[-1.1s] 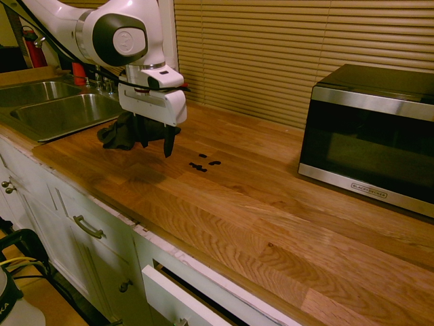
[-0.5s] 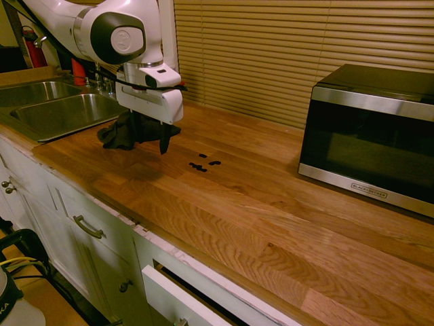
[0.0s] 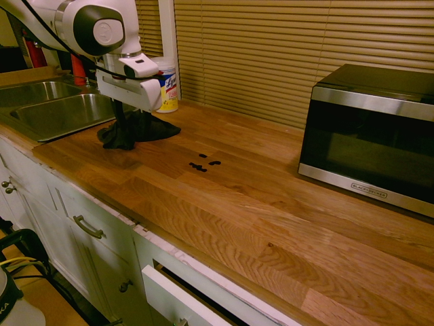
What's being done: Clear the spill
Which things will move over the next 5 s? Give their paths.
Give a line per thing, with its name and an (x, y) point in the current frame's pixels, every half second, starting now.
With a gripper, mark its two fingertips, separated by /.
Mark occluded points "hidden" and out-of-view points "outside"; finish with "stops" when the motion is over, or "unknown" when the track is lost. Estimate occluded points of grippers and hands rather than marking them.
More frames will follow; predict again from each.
black cloth: (135, 130) (135, 130) (135, 130) (135, 130) (135, 130) (138, 131) (148, 132) (167, 137) (187, 144) (205, 154) (225, 167)
robot gripper: (123, 130)/(144, 138) (111, 124)/(133, 130) (111, 122)/(131, 129) (117, 123)/(134, 132) (122, 129)/(136, 136) (129, 131)/(136, 135) (143, 133)/(149, 136) (161, 136)/(168, 140) (181, 143)/(188, 146) (201, 153)/(207, 156) (223, 166)/(230, 170)

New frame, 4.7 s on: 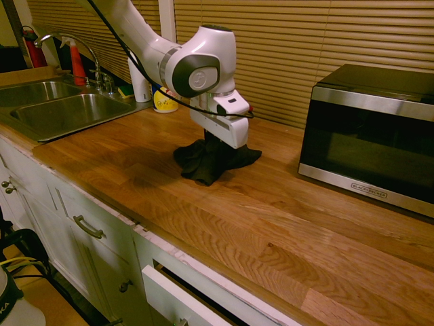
black cloth: (215, 160) (233, 173) (238, 179) (201, 172) (171, 161) (152, 148) (142, 139) (135, 135) (130, 132) stops
robot gripper: (212, 158)/(218, 162) (232, 173)/(239, 177) (236, 179)/(243, 183) (190, 169)/(197, 173) (155, 157)/(162, 160) (136, 144)/(143, 147) (127, 136)/(134, 139) (119, 132)/(127, 134) (113, 128)/(124, 132) (109, 126)/(127, 131) (107, 123)/(126, 128)

